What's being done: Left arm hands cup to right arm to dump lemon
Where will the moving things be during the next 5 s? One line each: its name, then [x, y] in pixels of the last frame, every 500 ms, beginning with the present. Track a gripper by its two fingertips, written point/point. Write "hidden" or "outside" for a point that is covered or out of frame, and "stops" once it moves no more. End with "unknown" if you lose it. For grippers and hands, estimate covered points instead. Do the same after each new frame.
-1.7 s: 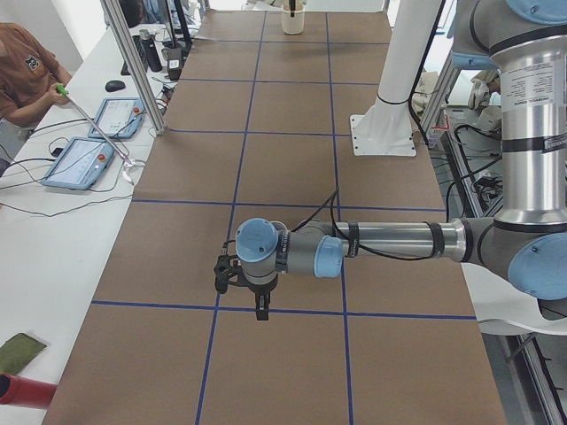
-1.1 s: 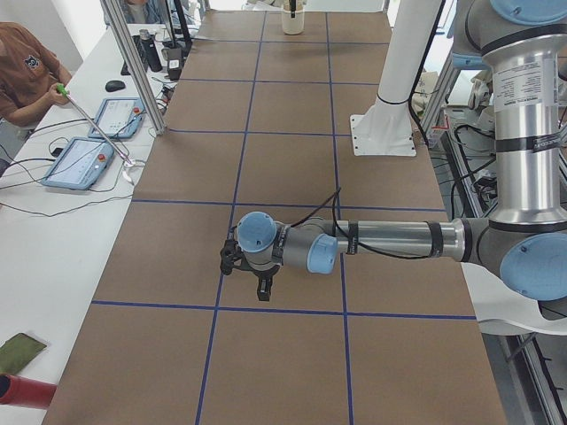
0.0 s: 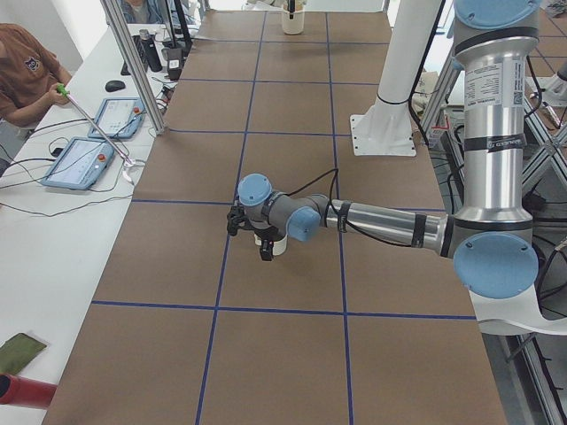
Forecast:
white mug: [273, 239] [273, 239] [268, 225] [261, 200] [254, 175] [246, 139] [245, 122] [243, 109] [243, 104] [245, 100] [252, 96]
robot's left gripper: [270, 257]/[274, 232] [274, 260]/[278, 236] [274, 253]/[276, 240] [272, 226]/[272, 225] [254, 180]/[254, 180] [250, 143]/[250, 142] [251, 123]/[250, 122] [251, 110]/[250, 110] [253, 103]/[252, 102] [252, 100]/[251, 100] [256, 94]/[255, 93]
robot's right gripper: [295, 22]/[293, 15] [295, 23]/[293, 15] [295, 24]/[293, 16] [292, 24]/[289, 17] [288, 23]/[283, 17] [281, 31]/[277, 25] [276, 44]/[272, 40] [274, 61]/[268, 56] [281, 86]/[274, 79] [286, 100]/[279, 91] [286, 104]/[280, 92]

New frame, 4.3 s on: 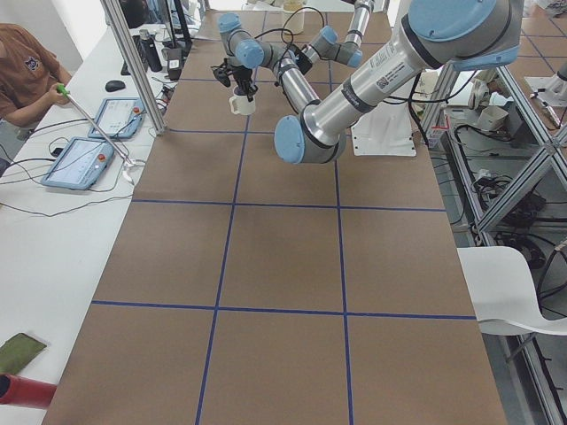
white mug: [243, 101] [249, 97] [256, 93] [262, 91] [266, 90] [271, 89] [276, 89] stops
robot's left gripper: [252, 101]/[251, 101] [254, 97]/[254, 96] [261, 91]/[261, 91] [269, 90]/[268, 90] [273, 89]/[273, 88] [280, 89]/[279, 88] [283, 88]/[283, 88] [287, 89]/[286, 88] [287, 89]/[287, 88] [288, 88]/[287, 88] [292, 86]/[284, 81]

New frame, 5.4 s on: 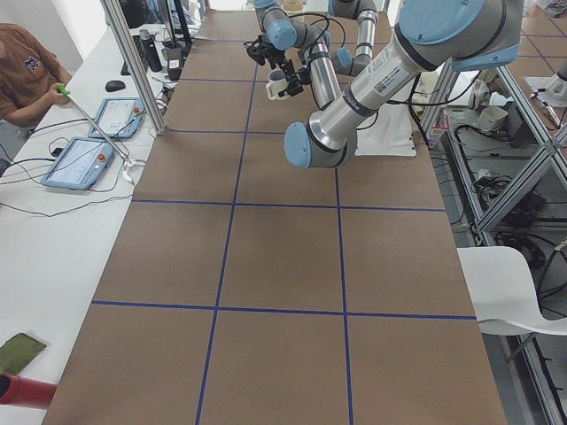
white mug: [279, 85] [269, 67] hidden hidden hidden hidden [277, 7] [278, 5] [280, 3] hidden hidden
robot's left gripper: [288, 81]/[275, 70] [282, 87]/[268, 76] stops
robot's right gripper: [279, 97]/[276, 87] [269, 77]/[267, 69] [257, 59]/[258, 52] [256, 48]/[257, 42] [262, 39]/[264, 34] [271, 25]/[272, 23] [282, 14]/[284, 15] [285, 2]/[288, 8] outside/[289, 8] outside/[292, 9] outside/[293, 9]

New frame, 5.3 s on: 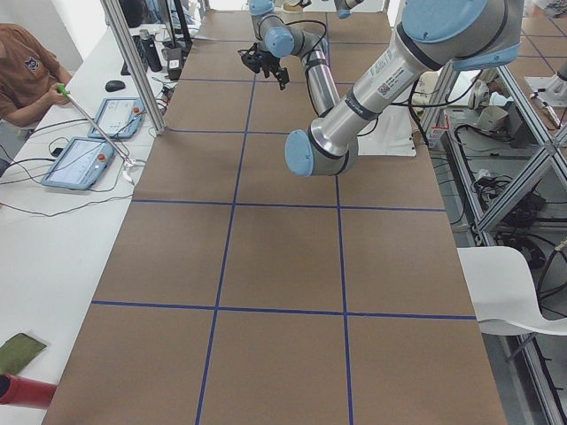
robot's right gripper: outside/[295, 9] outside/[294, 8] outside/[294, 6] outside/[294, 4] outside/[296, 2] outside outside outside outside outside/[268, 11] [250, 18]/[254, 24]

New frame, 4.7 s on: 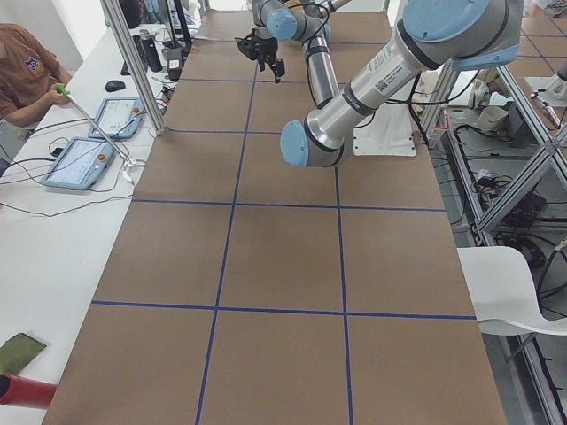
white mug: hidden hidden hidden [230, 72] [239, 84] [247, 93] stops
robot's left gripper: [277, 84]/[264, 72] [272, 86]/[259, 74] [267, 89]/[255, 78] [261, 91]/[250, 79] [256, 89]/[245, 77] [249, 90]/[239, 78] [257, 90]/[248, 78] [262, 91]/[253, 80] [262, 92]/[255, 83] [261, 95]/[256, 88] [261, 94]/[257, 89]
robot's right gripper: [258, 7]/[262, 17] [241, 28]/[244, 31] [226, 57]/[229, 56] [232, 82]/[235, 78] [243, 96]/[245, 89] [250, 106]/[251, 97] [254, 107]/[255, 96] [253, 105]/[254, 94] stops

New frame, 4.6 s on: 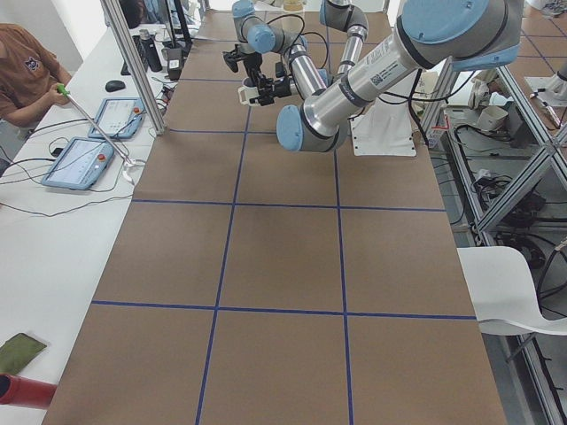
white mug: [251, 92] [251, 92] [251, 91] [250, 90] [250, 88] [249, 86] [240, 75] [241, 103] [242, 136] [245, 171] [258, 212]
robot's left gripper: [262, 95]/[256, 89] [261, 94]/[257, 89] [261, 93]/[258, 90] [260, 92]/[259, 91] [260, 90]/[259, 90] [258, 86]/[257, 86] [249, 76]/[248, 75] [241, 84]/[241, 83] [242, 124]/[241, 123] [248, 174]/[248, 173] [259, 217]/[259, 216]
robot's right gripper: [251, 103]/[252, 92] [251, 102]/[252, 91] [251, 102]/[252, 91] [251, 102]/[252, 90] [251, 102]/[253, 90] [254, 103]/[255, 91] [255, 104]/[256, 92] [254, 102]/[253, 89] [251, 95]/[249, 84] [244, 83]/[242, 73] [243, 65]/[241, 55]

